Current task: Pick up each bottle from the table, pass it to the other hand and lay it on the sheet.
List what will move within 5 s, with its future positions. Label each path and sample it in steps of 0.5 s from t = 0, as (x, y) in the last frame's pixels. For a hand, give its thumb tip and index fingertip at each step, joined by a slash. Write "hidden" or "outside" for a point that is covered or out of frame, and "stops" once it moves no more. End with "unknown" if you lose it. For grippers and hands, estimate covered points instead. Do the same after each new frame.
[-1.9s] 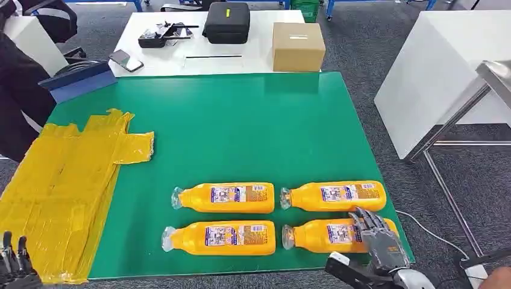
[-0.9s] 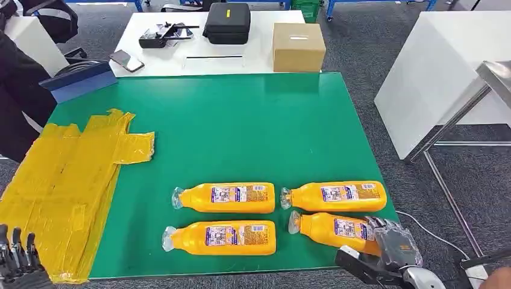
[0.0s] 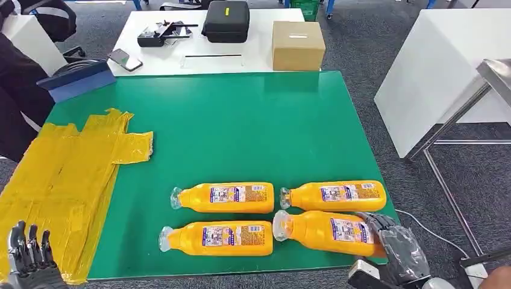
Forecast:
orange juice bottle: (335, 232) (327, 207) (308, 182) (243, 152) (188, 127) (171, 123) (158, 127) (147, 145) (135, 162) (130, 166) (129, 165)
left robot hand: (69, 286)/(47, 231) (72, 279)/(52, 224) (81, 264)/(63, 212) (114, 220)/(98, 179) (143, 182)/(129, 149) (156, 167)/(148, 136) (163, 158)/(159, 129) (154, 161)/(155, 133) (145, 164)/(152, 137) (139, 168)/(147, 150) (140, 166)/(148, 149)
right robot hand: (363, 257)/(354, 212) (355, 229)/(348, 184) (336, 200)/(331, 156) (278, 172)/(269, 128) (228, 149)/(217, 106) (212, 145)/(204, 105) (197, 149)/(192, 112) (183, 166)/(180, 131) (170, 184)/(168, 149) (168, 189)/(164, 155) (166, 192)/(159, 149)

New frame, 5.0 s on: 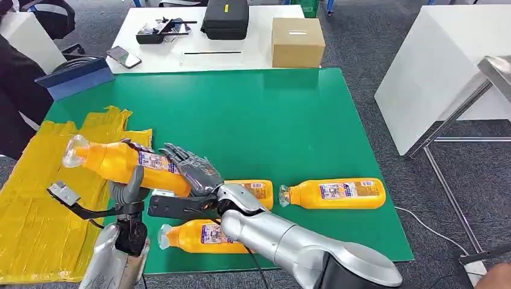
orange juice bottle: (129, 165) (129, 164) (103, 160) (101, 159) (105, 158) (112, 165) (115, 168) (113, 169) (110, 169) (84, 154) (25, 116)
left robot hand: (140, 166)/(148, 149) (140, 165)/(148, 148) (123, 162)/(115, 143) (123, 163)/(114, 139) (128, 166)/(122, 134) (136, 173)/(129, 139) (138, 167)/(128, 132) (109, 168)/(105, 133) (61, 178)/(71, 141) (28, 189)/(47, 150) (18, 202)/(38, 160)
right robot hand: (166, 192)/(159, 149) (166, 193)/(159, 148) (208, 171)/(210, 121) (237, 166)/(244, 113) (260, 167)/(271, 113) (261, 168)/(272, 114) (265, 170)/(276, 116) (278, 182)/(290, 130) (298, 203)/(310, 152) (316, 214)/(329, 165) (333, 209)/(347, 164)
human hand: outside outside outside outside outside outside outside outside outside (49, 131)/(41, 151) (21, 67)/(13, 81)

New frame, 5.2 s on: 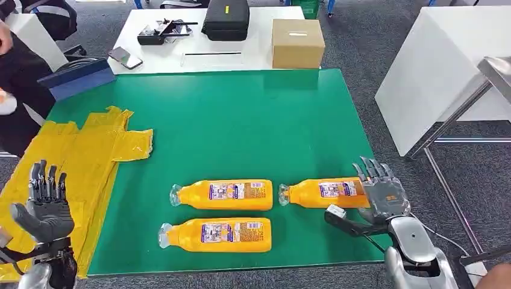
orange juice bottle: (2, 101) (61, 76) (120, 51) (157, 37) (159, 38) stops
orange juice bottle: (335, 195) (335, 195) (335, 195) (335, 194) (333, 191) (331, 188) (329, 186) (328, 183) (327, 180) (313, 158) (296, 131)
left robot hand: (14, 207)/(34, 164) (22, 198)/(43, 158) (31, 189)/(51, 152) (36, 184)/(55, 149) (34, 186)/(53, 151) (32, 188)/(51, 153) (30, 189)/(50, 154) (30, 190)/(49, 155) (29, 191)/(47, 156) (60, 182)/(69, 152) (100, 171)/(97, 147)
right robot hand: (339, 208)/(354, 164) (338, 206)/(353, 162) (336, 204)/(352, 159) (335, 202)/(350, 158) (335, 201)/(346, 159) (334, 200)/(341, 160) (334, 198)/(339, 160) (335, 197)/(340, 160) (337, 197)/(341, 160) (330, 176)/(334, 137) (321, 151)/(325, 109)
human hand: (10, 42)/(2, 53) (63, 42)/(60, 56) (116, 43)/(118, 59) (148, 43)/(153, 61) outside outside outside outside (40, 35)/(43, 46) outside outside

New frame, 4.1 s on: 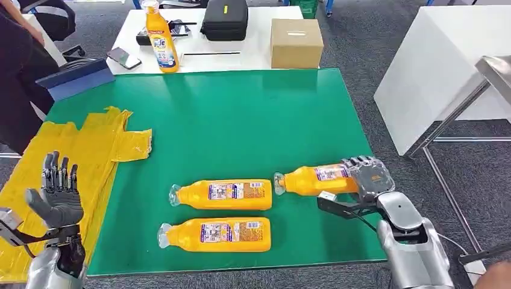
orange juice bottle: (327, 180) (310, 152) (292, 125) (239, 108) (213, 105) (182, 109) (159, 120) (145, 133) stops
left robot hand: (29, 191)/(47, 156) (68, 180)/(75, 151) (108, 168)/(102, 146) (125, 155)/(124, 130) (149, 146)/(153, 120) (169, 131)/(166, 109) (168, 130)/(161, 101) (161, 137)/(162, 113) (158, 141)/(159, 116) (158, 140)/(161, 122) (164, 139)/(167, 123)
right robot hand: (337, 196)/(342, 160) (328, 171)/(332, 132) (320, 146)/(323, 104) (271, 132)/(265, 91) (245, 133)/(240, 95) (214, 136)/(214, 104) (194, 144)/(196, 113) (182, 157)/(184, 121) (180, 160)/(181, 125) (179, 161)/(180, 125) (177, 163)/(177, 121)

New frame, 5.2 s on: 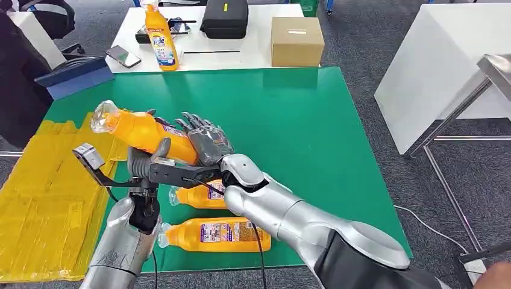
orange juice bottle: (147, 134) (126, 143) (105, 152) (77, 149) (63, 150) (84, 167) (99, 176) (102, 175) (103, 168) hidden hidden
left robot hand: (167, 139)/(170, 124) (141, 146)/(142, 130) (115, 152)/(114, 137) (93, 158)/(87, 127) (85, 164)/(75, 125) (108, 176)/(102, 143) (126, 182)/(121, 150) (122, 174)/(115, 140) (70, 156)/(63, 120) (60, 158)/(49, 118) (50, 160)/(36, 116)
right robot hand: (176, 164)/(176, 120) (201, 143)/(206, 96) (226, 122)/(237, 73) (251, 140)/(263, 91) (266, 151)/(277, 104) (254, 173)/(263, 124) (243, 192)/(251, 139) (236, 202)/(244, 148) (224, 221)/(232, 166) (226, 234)/(231, 181) (228, 247)/(229, 196)

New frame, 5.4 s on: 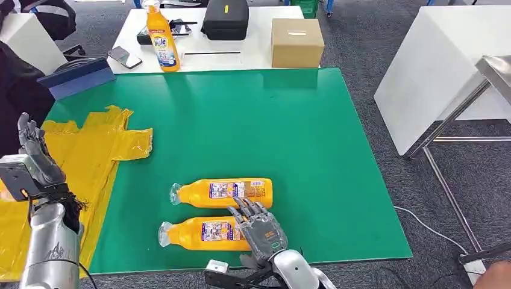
orange juice bottle: hidden (26, 5) (87, 14) (149, 24) (154, 25) stops
orange juice bottle: (217, 234) (217, 234) (217, 233) (217, 231) (217, 229) (219, 223) (222, 205) (226, 187) (222, 162) (208, 125) (175, 130)
left robot hand: (42, 162)/(26, 114) (39, 165)/(23, 116) (38, 166)/(22, 118) (35, 168)/(19, 122) (23, 178)/(9, 135) (15, 184)/(4, 144) (18, 181)/(15, 144) (21, 177)/(27, 144) (55, 169)/(66, 142) (137, 153)/(147, 138) (159, 150)/(158, 128)
right robot hand: (230, 257)/(228, 208) (235, 261)/(232, 214) (237, 259)/(232, 213) (238, 255)/(232, 211) (240, 251)/(232, 210) (243, 244)/(235, 206) (249, 229)/(242, 189) (256, 215)/(250, 172) (254, 192)/(251, 147) (238, 156)/(240, 112) (206, 160)/(207, 117)
human hand: outside (46, 21)/(54, 30) (98, 32)/(106, 43) (137, 42)/(144, 54) (71, 35)/(77, 47) (18, 30)/(24, 42) outside outside outside outside outside

